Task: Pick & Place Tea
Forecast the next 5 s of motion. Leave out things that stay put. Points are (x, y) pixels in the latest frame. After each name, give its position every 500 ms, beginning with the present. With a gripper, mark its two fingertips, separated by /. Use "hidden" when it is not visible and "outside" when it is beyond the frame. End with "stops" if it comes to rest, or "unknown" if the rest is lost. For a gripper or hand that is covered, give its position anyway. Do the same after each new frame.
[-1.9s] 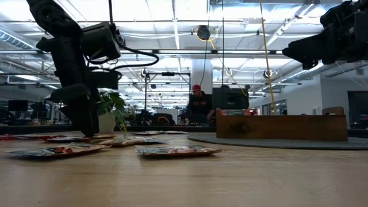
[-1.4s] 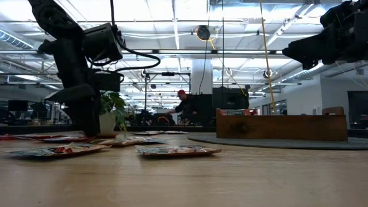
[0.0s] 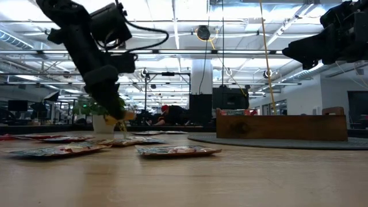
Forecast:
yellow tea packet: (119, 117) (149, 89) (165, 72) (170, 67) (171, 66) (191, 67) (208, 67) (209, 62) (198, 69) stops
robot's left gripper: (125, 118)/(125, 118) (159, 87)/(159, 87) (169, 73)/(169, 74) (174, 70)/(174, 70) (177, 65)/(177, 65) (197, 69)/(197, 70) (211, 67)/(211, 67) (208, 63)/(208, 63) (197, 67)/(197, 67) stops
robot's right gripper: (287, 46)/(282, 51) (287, 46)/(282, 51) (287, 46)/(282, 51) (288, 43)/(282, 49) (288, 35)/(282, 43) (279, 44)/(277, 50) (265, 47)/(264, 53) (235, 56)/(236, 60) (220, 60)/(222, 65) (206, 62)/(210, 72) (200, 64)/(202, 76)

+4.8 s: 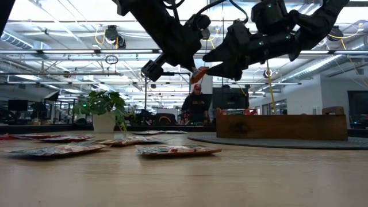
yellow tea packet: (197, 71) (199, 70) (200, 68) (199, 69) (197, 56) (197, 59) (198, 60) (197, 76) (209, 74) (238, 54) (255, 82)
robot's left gripper: (195, 69)/(195, 70) (197, 68)/(197, 68) (199, 65)/(199, 66) (201, 65)/(200, 66) (200, 47)/(200, 49) (200, 52)/(199, 53) (201, 43)/(199, 55) (201, 32)/(198, 51) (176, 15)/(178, 18) (141, 5)/outside (142, 16)/(145, 7)
robot's right gripper: (202, 60)/(205, 72) (197, 60)/(197, 73) (199, 66)/(198, 72) (200, 69)/(200, 69) (200, 67)/(200, 67) (200, 67)/(200, 68) (200, 66)/(200, 67) (201, 77)/(201, 77) (213, 73)/(213, 73) (242, 54)/(242, 54) (258, 83)/(258, 83)

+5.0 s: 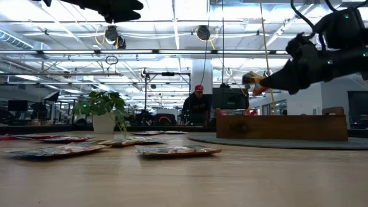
yellow tea packet: (255, 82) (260, 91) (268, 105) (269, 108) (271, 109) (272, 110) (272, 110) (272, 110) (273, 117) (274, 122) hidden
robot's right gripper: (258, 83)/(258, 83) (267, 98)/(267, 98) (278, 116)/(278, 116) (278, 115)/(278, 117) (271, 101)/(271, 106) (265, 84)/(264, 89) (265, 86)/(265, 86) (281, 100)/(281, 100) (290, 114)/(290, 114) (281, 116)/(281, 116) (254, 84)/(254, 84)

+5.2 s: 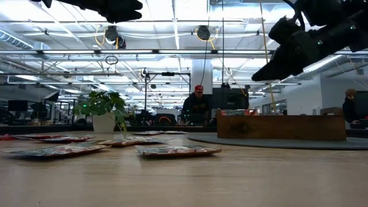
robot's left gripper: (143, 15)/(144, 6) (143, 14)/(144, 5) (143, 14)/(144, 0) (144, 18)/(145, 0) (136, 52)/(140, 40) (138, 76)/(144, 72) (143, 108)/(153, 108) (138, 129)/(153, 131) (136, 134)/(151, 137) (139, 136)/(144, 137) (140, 137)/(142, 138)
robot's right gripper: (251, 78)/(251, 78) (254, 76)/(254, 77) (256, 74)/(254, 76) (256, 73)/(254, 76) (256, 70)/(255, 73) (267, 59)/(265, 62) (268, 62)/(266, 65) stops

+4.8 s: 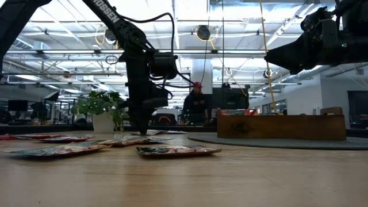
red tea packet: (145, 133) (143, 133) (143, 133) (143, 133) (141, 133) (141, 133) (139, 132) (140, 125) (142, 114) (152, 79) (162, 80)
robot's left gripper: (141, 137)/(142, 137) (139, 125)/(147, 125) (138, 124)/(155, 122) (140, 131)/(158, 130) (129, 137)/(148, 139) (130, 138)/(146, 140) (132, 139)/(141, 140) (136, 140)/(137, 140) (147, 115)/(148, 115) (157, 80)/(156, 82) (166, 78)/(164, 80)
robot's right gripper: (268, 62)/(266, 66) (268, 63)/(266, 66) (268, 63)/(266, 66) (268, 62)/(266, 66) (268, 62)/(266, 66) (268, 62)/(266, 66) (268, 62)/(266, 66) (268, 62)/(266, 66) (268, 63)/(266, 66) (268, 63)/(266, 67) (260, 61)/(259, 66)

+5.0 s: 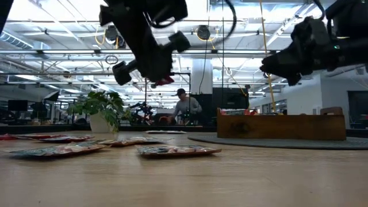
red tea packet: (162, 80) (175, 78) (191, 65) (195, 62) (197, 61) (198, 60) (198, 59) (198, 55) (199, 75) (217, 88) (236, 94)
robot's left gripper: (166, 78)/(164, 80) (179, 77)/(177, 78) (196, 60)/(195, 62) (195, 61)/(194, 63) (199, 59)/(198, 60) (201, 57)/(200, 59) (202, 56)/(199, 59) (200, 46)/(197, 51) (196, 28)/(194, 33) (159, 2)/(160, 5) (147, 2)/(149, 4)
robot's right gripper: (260, 61)/(259, 66) (235, 62)/(235, 66) (207, 62)/(208, 66) (206, 54)/(203, 67) (202, 55)/(199, 67) (201, 59)/(199, 65) (200, 62)/(200, 62) (201, 68)/(201, 69) (202, 75)/(202, 75) (231, 86)/(231, 86) (246, 102)/(246, 102)

